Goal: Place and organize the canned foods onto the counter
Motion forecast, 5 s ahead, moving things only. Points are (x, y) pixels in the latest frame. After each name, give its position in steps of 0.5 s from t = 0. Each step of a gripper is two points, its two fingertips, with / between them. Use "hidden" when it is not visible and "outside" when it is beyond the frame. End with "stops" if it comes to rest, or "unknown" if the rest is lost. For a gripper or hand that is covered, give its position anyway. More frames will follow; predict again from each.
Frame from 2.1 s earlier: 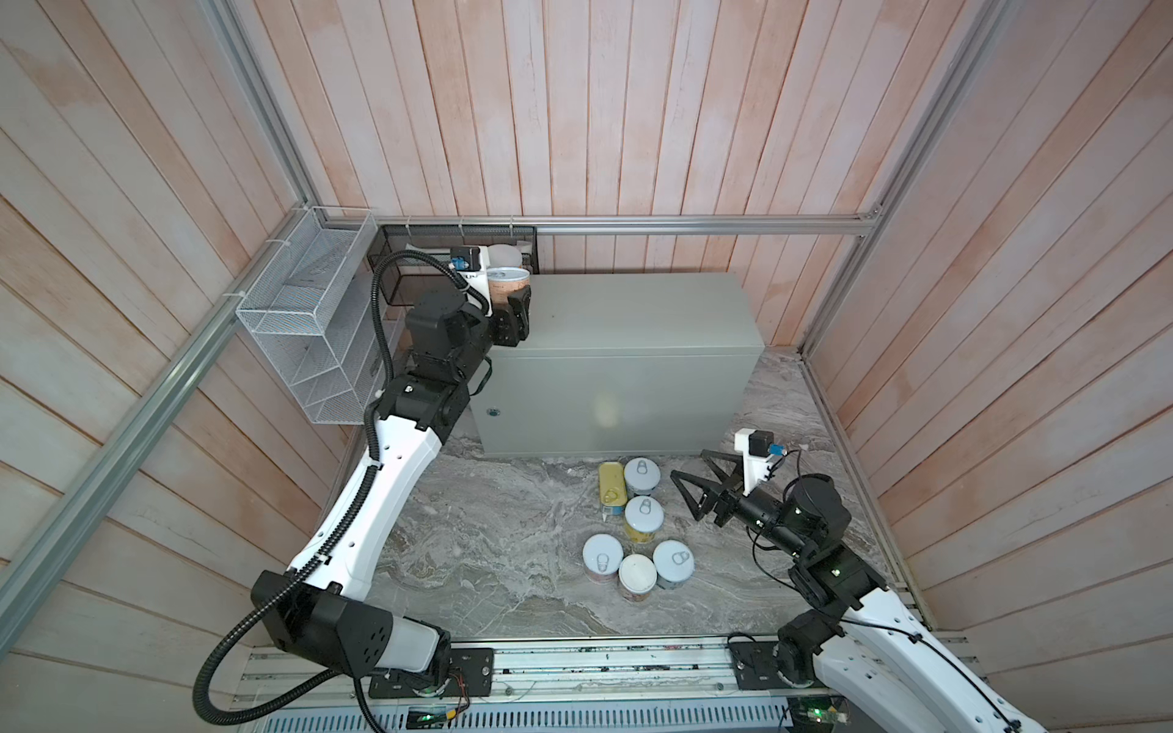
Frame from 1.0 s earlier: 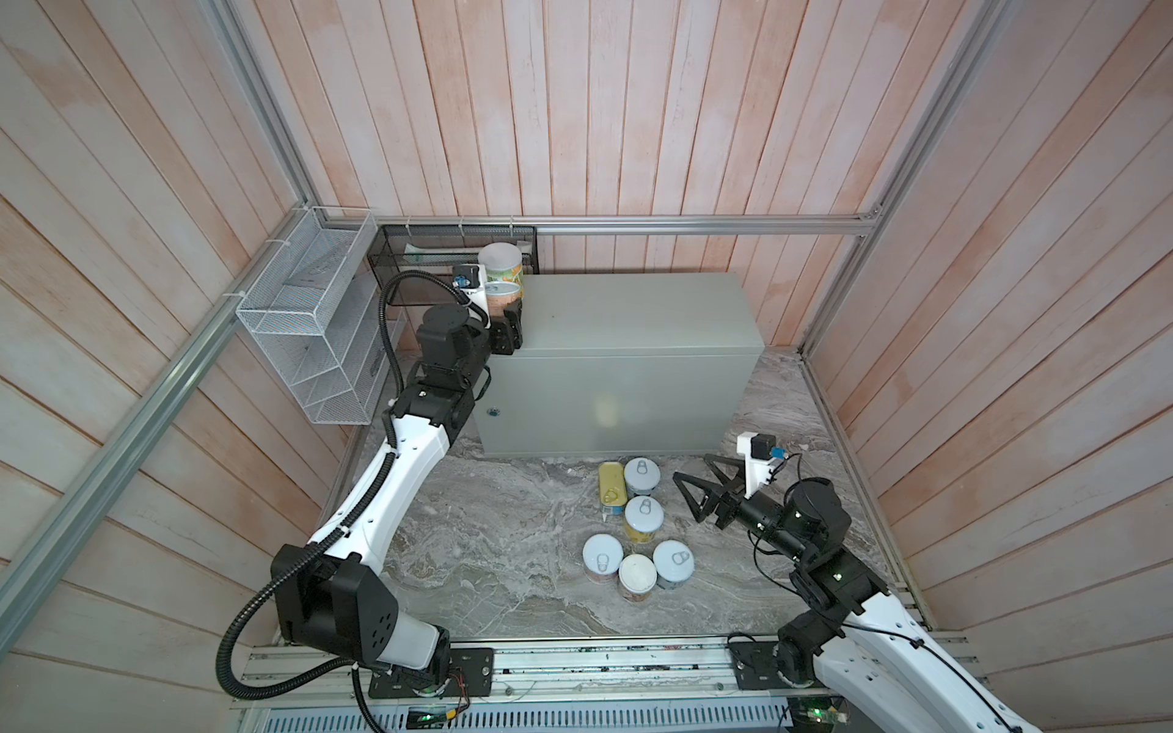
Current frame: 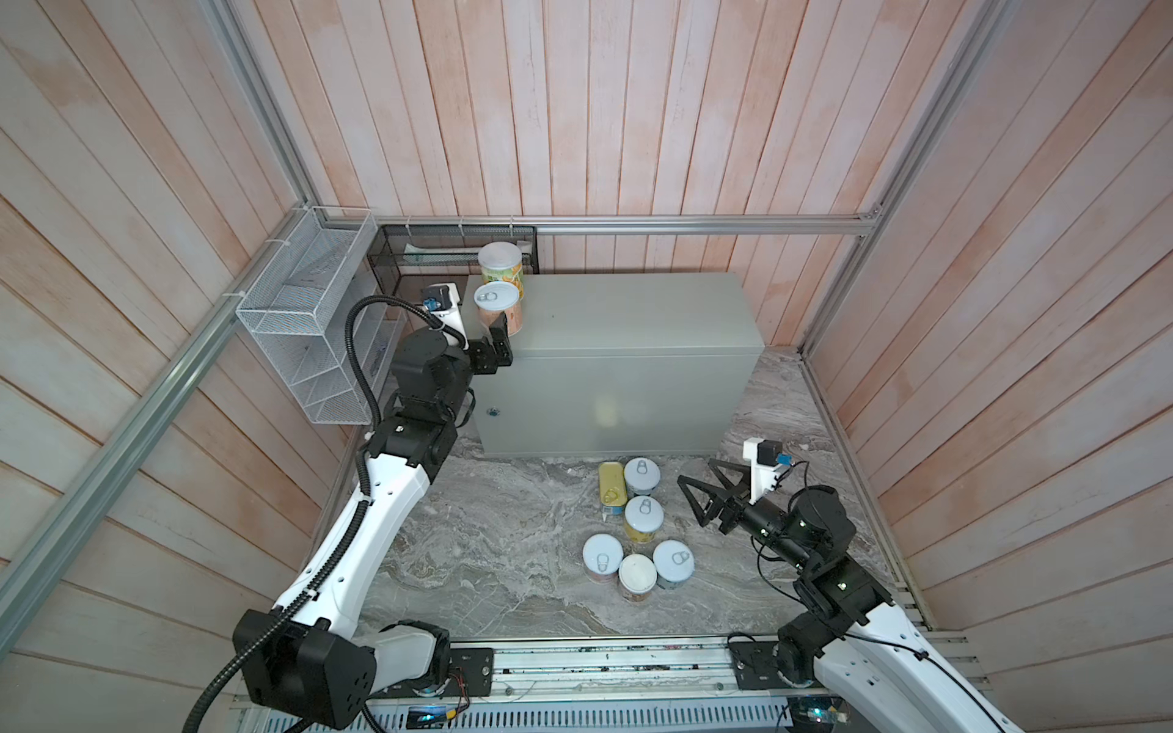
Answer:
robot's left gripper: (451, 320)/(504, 317) (477, 372)/(529, 372) (483, 418)/(533, 420) (495, 457)/(541, 463) (501, 468)/(545, 475) stops
robot's right gripper: (680, 478)/(709, 463) (680, 488)/(711, 475) (666, 489)/(696, 479) (643, 490)/(676, 481) (617, 486)/(644, 480) (602, 500)/(626, 494) (617, 500)/(645, 494) (628, 508)/(660, 500) (625, 515)/(659, 505) (627, 514)/(662, 501) (624, 510)/(665, 495)

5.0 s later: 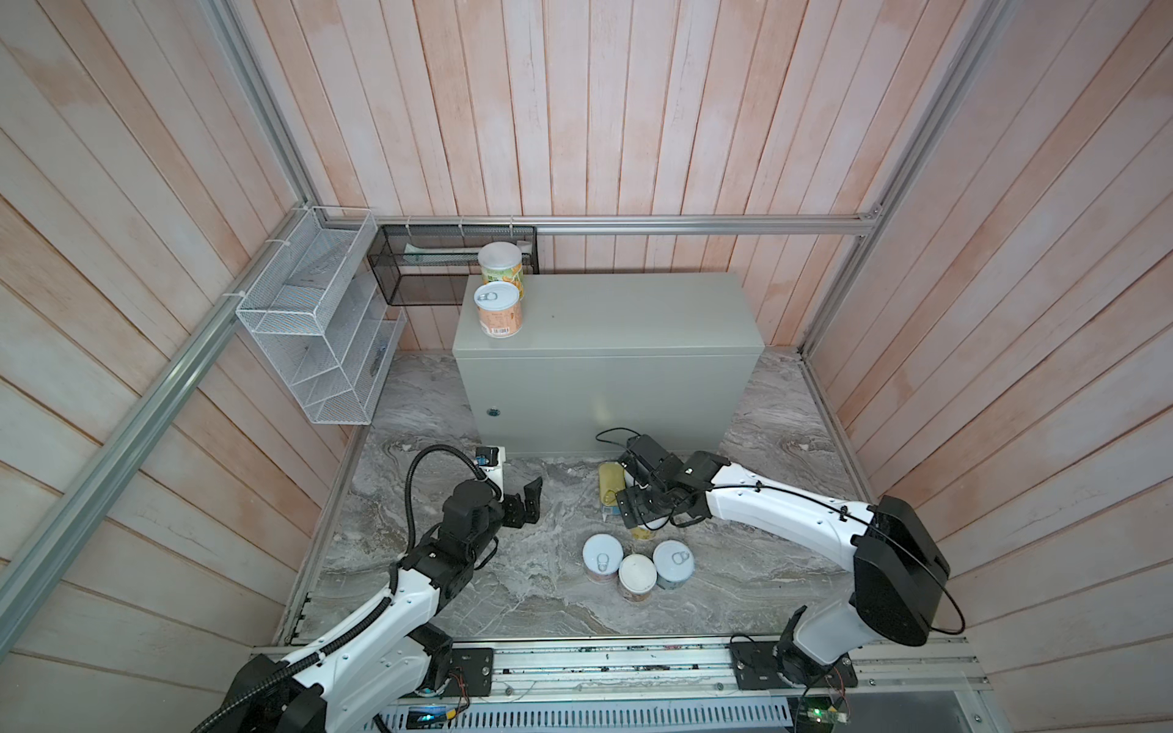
yellow-labelled round can: (643, 520) (643, 520) (645, 517) (647, 512) (649, 506) (651, 502) (653, 496) (651, 493) (644, 494) stops
robot's left gripper: (497, 476)/(540, 481) (497, 477)/(540, 482) (496, 477)/(540, 481) (512, 474)/(553, 484) (531, 474)/(567, 494) (533, 478)/(569, 498) (556, 486)/(589, 511) (572, 491)/(603, 523) (588, 488)/(617, 524) (609, 481)/(637, 519) (627, 481)/(655, 520)
robot's right gripper: (624, 510)/(665, 495) (624, 519)/(665, 503) (629, 520)/(663, 508) (633, 516)/(666, 507) (638, 505)/(671, 498) (639, 503)/(672, 496) (645, 489)/(677, 483) (644, 488)/(676, 483) (631, 484)/(660, 479) (629, 492)/(656, 485) (632, 494)/(657, 487)

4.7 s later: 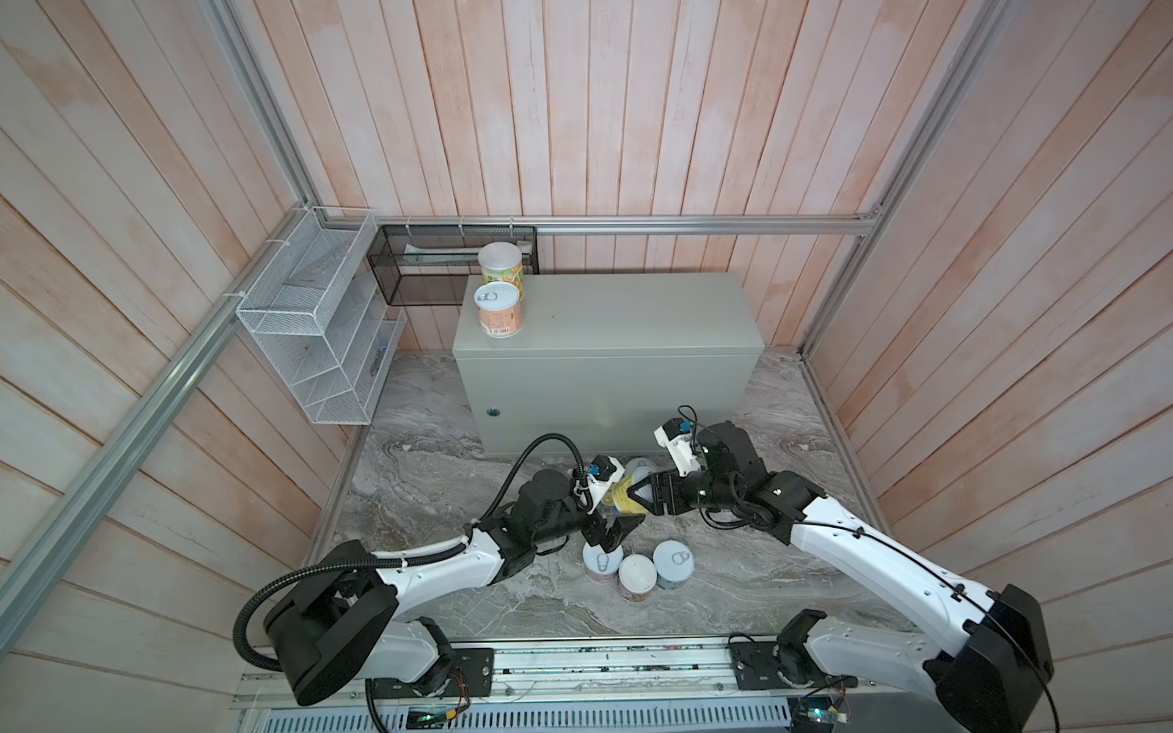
yellow-labelled round can: (634, 495) (636, 498) (639, 501) (640, 501) (640, 498) (640, 498) (640, 498) (640, 498) (639, 485) (641, 430) (624, 348)
robot's left gripper: (615, 480)/(643, 518) (635, 485)/(662, 524) (638, 487)/(662, 521) (640, 490)/(661, 521) (637, 487)/(658, 517) (636, 487)/(658, 518) (638, 487)/(659, 517) (636, 486)/(658, 516) (633, 481)/(656, 511) (634, 419)/(665, 445) (607, 337)/(647, 355)
robot's right gripper: (629, 492)/(655, 485) (632, 497)/(657, 490) (632, 499)/(657, 492) (632, 496)/(657, 489) (630, 492)/(654, 485) (630, 492)/(654, 486) (631, 490)/(658, 482) (633, 490)/(659, 480) (652, 479)/(680, 467) (680, 472)/(714, 458) (698, 483)/(734, 468)

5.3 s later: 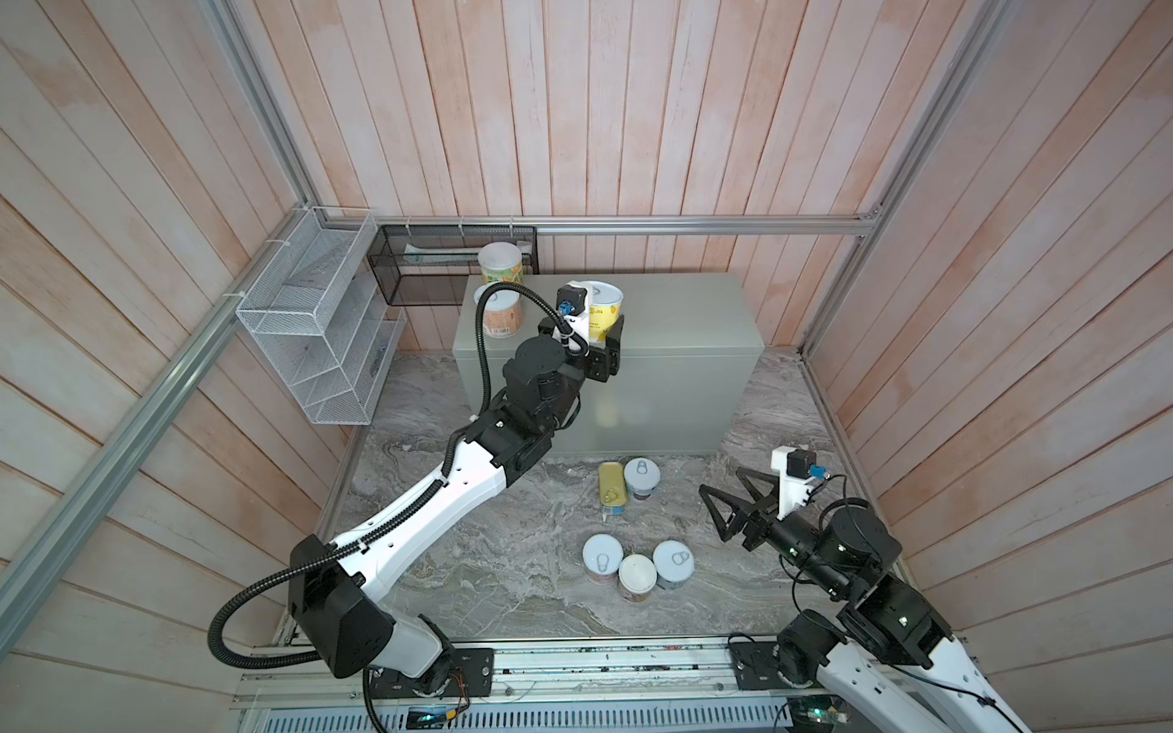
yellow-labelled round can: (598, 310) (581, 315) (581, 317) (579, 317) (577, 317) (576, 319) (575, 319) (574, 317) (571, 312) (559, 300) (549, 288)
robot's left gripper: (576, 307)/(620, 318) (559, 313)/(599, 320) (553, 306)/(606, 311) (548, 309)/(601, 312) (550, 319)/(604, 323) (517, 342)/(575, 345) (488, 410)/(544, 412) (488, 435)/(541, 439) (478, 445)/(531, 449) (472, 452)/(525, 455) (472, 454)/(524, 456)
robot's right gripper: (701, 486)/(736, 471) (703, 488)/(738, 473) (701, 491)/(735, 476) (697, 491)/(731, 476) (692, 488)/(726, 473) (666, 442)/(701, 427) (622, 374)/(651, 360) (592, 347)/(618, 333) (570, 332)/(594, 319) (553, 318)/(577, 305) (543, 303)/(567, 290)

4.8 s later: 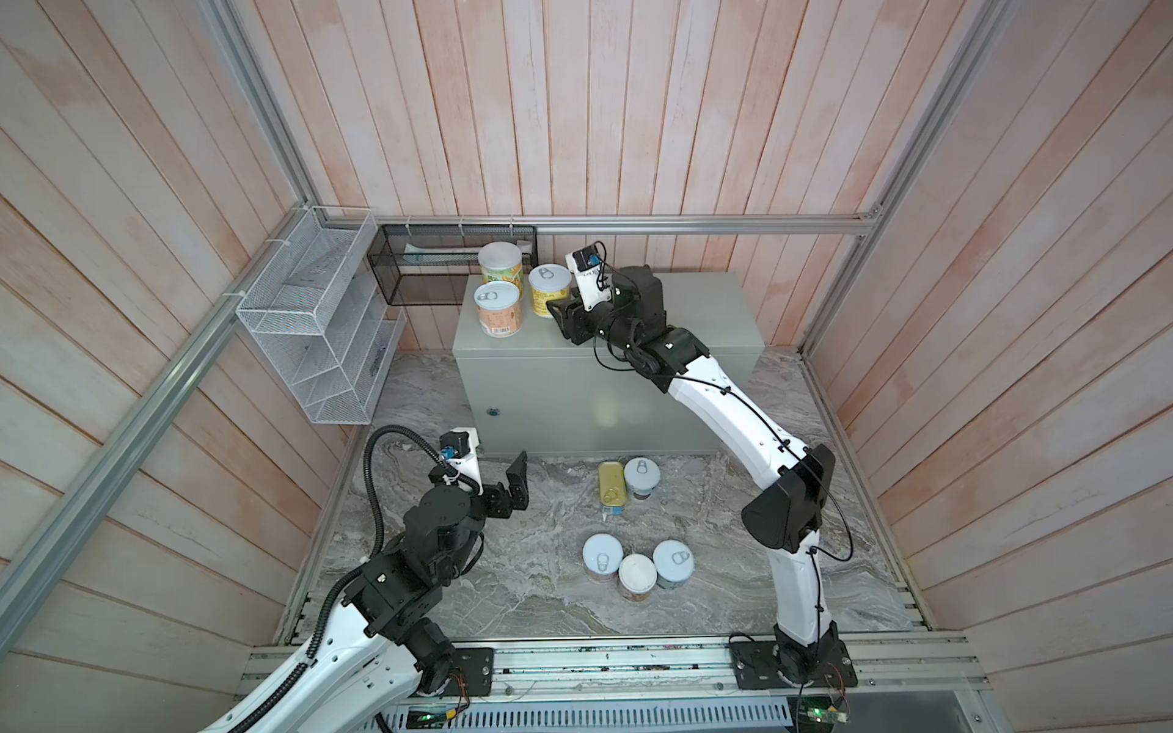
pink-labelled can: (601, 557) (601, 557) (601, 557) (601, 557) (601, 557) (601, 557) (601, 557) (603, 556) (604, 555) (590, 538) (579, 528)
robot's left gripper: (472, 453)/(525, 456) (474, 455)/(527, 457) (490, 460)/(541, 467) (526, 487)/(570, 504) (557, 526)/(597, 551) (565, 545)/(604, 573) (579, 543)/(617, 570) (585, 540)/(623, 569) (590, 537)/(619, 559) (573, 519)/(603, 537) (568, 512)/(598, 529)
robot's right gripper: (545, 305)/(569, 293) (539, 301)/(566, 287) (552, 317)/(586, 299) (660, 376)/(706, 360) (688, 458)/(728, 452) (683, 461)/(723, 454) (687, 460)/(727, 452) (691, 459)/(732, 452) (683, 460)/(725, 452) (672, 470)/(716, 460) (657, 474)/(698, 462)

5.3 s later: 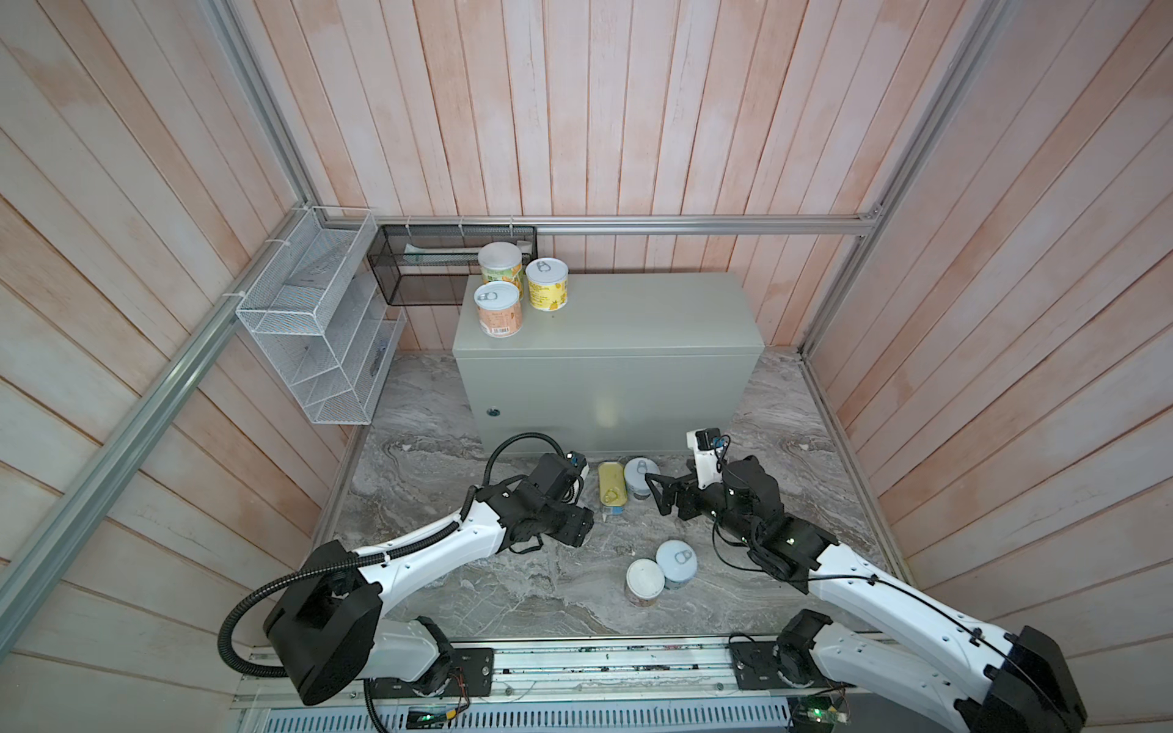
pink-labelled can: (574, 524) (568, 524) (570, 522) (578, 516) (586, 511) (592, 510) (599, 511) (604, 509) stops
robot's left gripper: (560, 511)/(591, 525) (555, 514)/(585, 525) (555, 511)/(585, 520) (562, 502)/(592, 510) (569, 494)/(598, 502) (576, 496)/(603, 503) (581, 499)/(607, 507) (587, 498)/(612, 507) (593, 500)/(616, 508) stops
robot's right gripper: (647, 476)/(686, 464) (635, 483)/(672, 469) (628, 489)/(664, 473) (622, 504)/(656, 482) (609, 520)/(639, 490) (600, 525)/(628, 493) (597, 527)/(623, 493) (594, 531)/(619, 496) stops

